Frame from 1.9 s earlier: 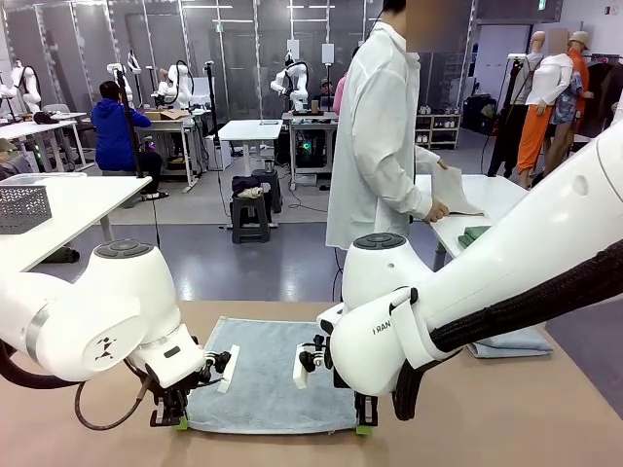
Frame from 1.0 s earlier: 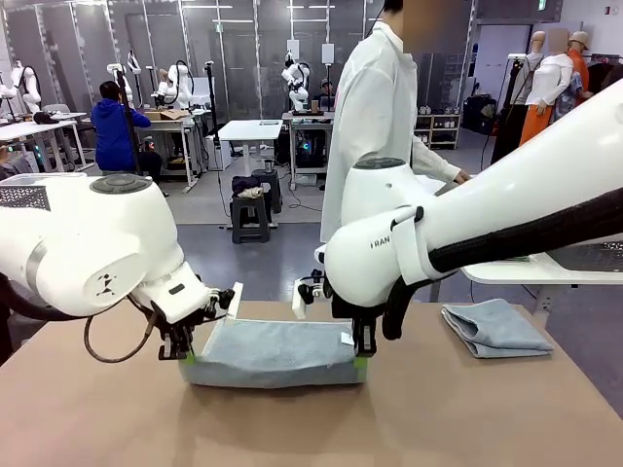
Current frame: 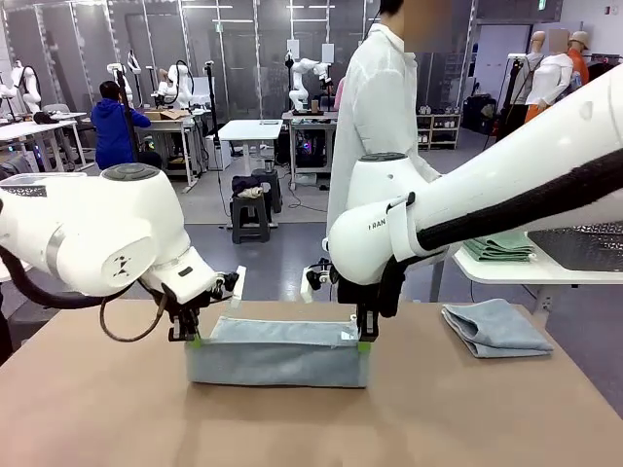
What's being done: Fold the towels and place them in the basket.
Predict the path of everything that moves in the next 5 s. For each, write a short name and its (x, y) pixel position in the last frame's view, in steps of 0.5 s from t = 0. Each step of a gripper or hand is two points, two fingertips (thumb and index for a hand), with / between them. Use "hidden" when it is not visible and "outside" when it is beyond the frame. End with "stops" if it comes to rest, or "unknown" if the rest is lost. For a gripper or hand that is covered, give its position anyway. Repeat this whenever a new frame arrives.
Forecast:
beige towel: hidden hidden hidden hidden hidden (518, 230) (506, 234) (505, 234) (505, 233) hidden hidden
dark gray plastic basket: (585, 236) (585, 236) (585, 236) (585, 236) (585, 236) (585, 236) (585, 236) (585, 236) (585, 236) (585, 236) (558, 220)
hand on the left: outside outside outside outside outside (527, 234)/(531, 243) (500, 237)/(504, 246) outside (394, 267)/(391, 275) (370, 273)/(364, 282) (397, 280)/(393, 288)
robot's left gripper: (195, 343)/(195, 341) (208, 322)/(208, 320) (216, 316)/(216, 315) (213, 317)/(213, 315) (217, 322)/(217, 315) (217, 313)/(217, 292) (190, 296)/(195, 272) (160, 283)/(168, 256) (159, 286)/(167, 260) (161, 282)/(169, 257) (158, 285)/(171, 263)
robot's right gripper: (363, 347)/(363, 350) (355, 327)/(355, 329) (350, 321)/(350, 322) (356, 319)/(356, 321) (356, 316)/(356, 323) (353, 302)/(353, 319) (364, 280)/(359, 301) (387, 299)/(361, 308) (394, 292)/(358, 273) (393, 301)/(359, 278) (395, 302)/(361, 279)

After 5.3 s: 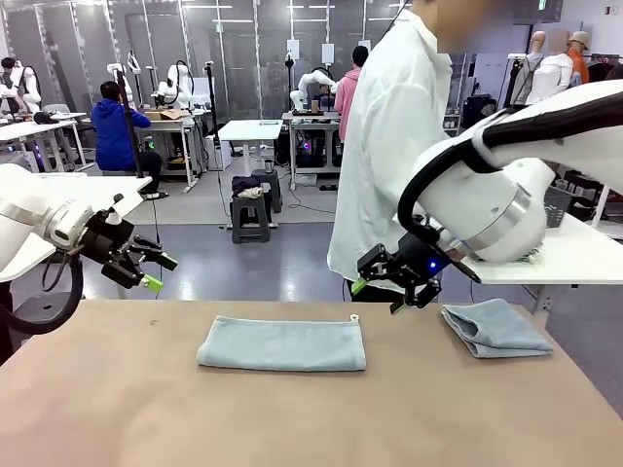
beige towel: hidden (505, 233) hidden (526, 142) (492, 157) hidden hidden hidden hidden hidden hidden
stack of green towels: (496, 244) (499, 244) (490, 227) (516, 156) (482, 170) hidden hidden hidden hidden hidden hidden
dark gray plastic basket: (528, 203) (493, 197) hidden (489, 198) (489, 198) (489, 198) (489, 198) (489, 198) (489, 198) (489, 198) hidden
hand on the left: outside (512, 245)/(511, 260) outside (536, 137)/(531, 148) (510, 151)/(505, 161) outside outside outside outside outside outside
hand on the right: outside outside outside (456, 175)/(461, 180) outside outside outside outside (457, 179)/(463, 177) (460, 175)/(466, 175) (468, 164)/(474, 167)
robot's right gripper: (390, 311)/(355, 290) (377, 331)/(340, 312) (371, 343)/(334, 327) (378, 337)/(341, 325) (374, 341)/(337, 331) (367, 346)/(335, 339) (363, 349)/(336, 343) (361, 349)/(340, 345) (357, 349)/(346, 347) (353, 348)/(351, 348) (363, 348)/(361, 347)

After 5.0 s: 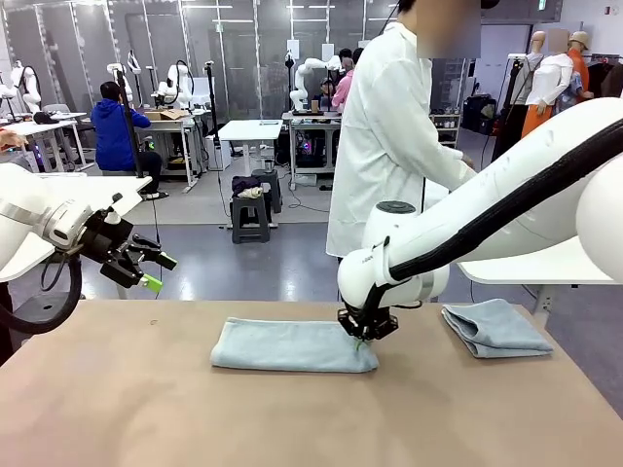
light blue towel with loop: (294, 345) (330, 345) (323, 343) (308, 341) (298, 339) (295, 341) stops
hand on the right: (468, 164)/(474, 167) (477, 79)/(487, 83) (421, 63)/(426, 68) (353, 62)/(352, 70) (353, 172)/(350, 184) outside outside (402, 267)/(402, 272) outside outside outside
robot's right gripper: (363, 348)/(361, 347) (399, 342)/(397, 342) (389, 310)/(387, 310) (323, 305)/(321, 305) (285, 314)/(283, 314) (278, 321)/(271, 320) (283, 321)/(260, 317) (300, 307)/(273, 301) (358, 312)/(332, 301) stops

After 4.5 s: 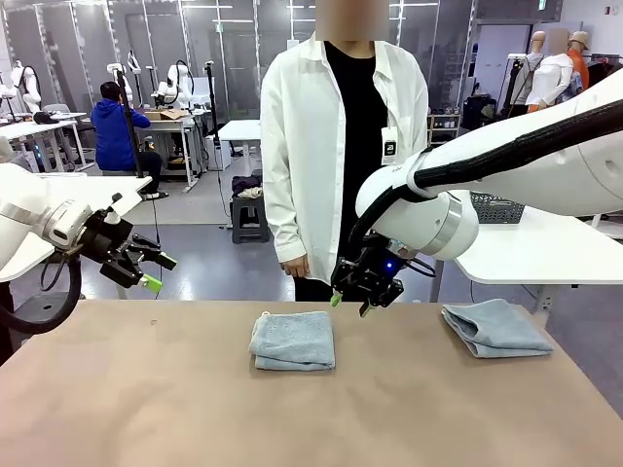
light blue towel with loop: (293, 341) (293, 341) (293, 341) (293, 341) (293, 341) (293, 341) (293, 341) (293, 341) (293, 341) (297, 340) (308, 335)
robot's right gripper: (360, 314)/(334, 303) (360, 314)/(334, 303) (359, 313)/(333, 302) (343, 330)/(318, 318) (336, 338)/(312, 326) (336, 340)/(312, 328) (330, 340)/(314, 332) (321, 336)/(321, 335) (321, 336)/(320, 335) (321, 335)/(319, 334) (334, 317)/(332, 316)

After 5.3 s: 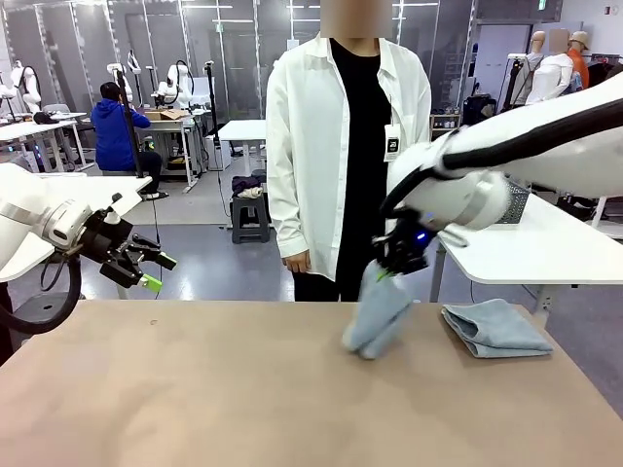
light blue towel with loop: (378, 310) (446, 287) (464, 282) (474, 283) (472, 284) (476, 285) (484, 294) (494, 306) (499, 316) stops
robot's right gripper: (377, 283)/(376, 282) (446, 257)/(444, 256) (465, 250)/(464, 250) (473, 251)/(471, 250) (470, 253)/(468, 252) (477, 253)/(476, 252) (488, 270)/(487, 269) (514, 287)/(512, 286) (516, 305)/(515, 304) (526, 311)/(511, 299) (559, 305)/(529, 287)

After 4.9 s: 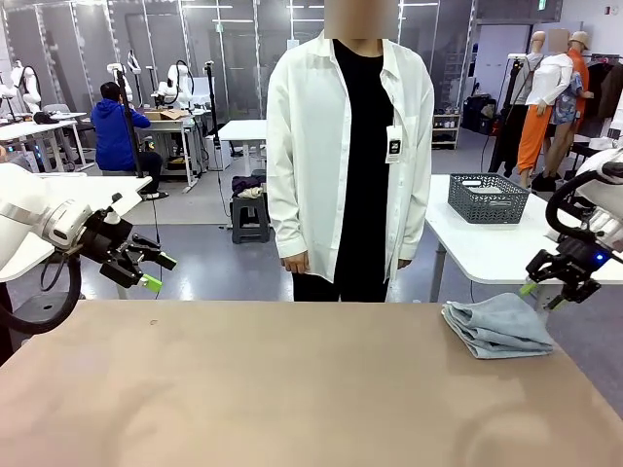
light blue towel with loop: (499, 320) (499, 320) (499, 320) (499, 320) (499, 320) (499, 320) (499, 320) (509, 320) (500, 272) (492, 224) (487, 196)
light blue towel: (497, 330) (497, 330) (497, 330) (497, 330) (497, 330) (497, 330) (497, 330) (509, 331) (500, 281) (492, 231) (487, 201)
hand on the left: (309, 268)/(302, 273) (316, 268)/(311, 273) (325, 267)/(319, 273) (331, 268)/(325, 275) (340, 270)/(333, 278) (392, 277)/(389, 289) (464, 303)/(449, 340) (478, 307)/(470, 330) (489, 262)/(487, 277) (500, 217)/(504, 224) (506, 190)/(514, 192)
hand on the right: (400, 263)/(399, 269) (412, 266)/(411, 270) (422, 270)/(421, 275) (428, 269)/(427, 274) (423, 270)/(422, 274) outside outside outside outside outside outside
robot's right gripper: (551, 309)/(522, 291) (598, 232)/(559, 213) outside/(589, 141) stops

